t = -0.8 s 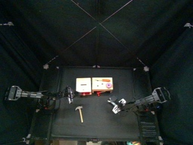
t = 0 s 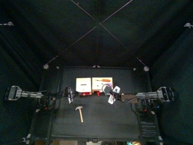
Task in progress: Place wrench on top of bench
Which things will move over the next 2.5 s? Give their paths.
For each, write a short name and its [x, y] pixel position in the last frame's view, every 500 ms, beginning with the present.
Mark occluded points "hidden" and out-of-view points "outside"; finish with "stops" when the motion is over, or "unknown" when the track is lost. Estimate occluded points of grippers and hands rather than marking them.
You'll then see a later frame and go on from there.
silver wrench: [106, 93] [105, 85] [104, 83] [103, 83] stops
robot's right gripper: [109, 94] [107, 83] [104, 80] [103, 81] stops

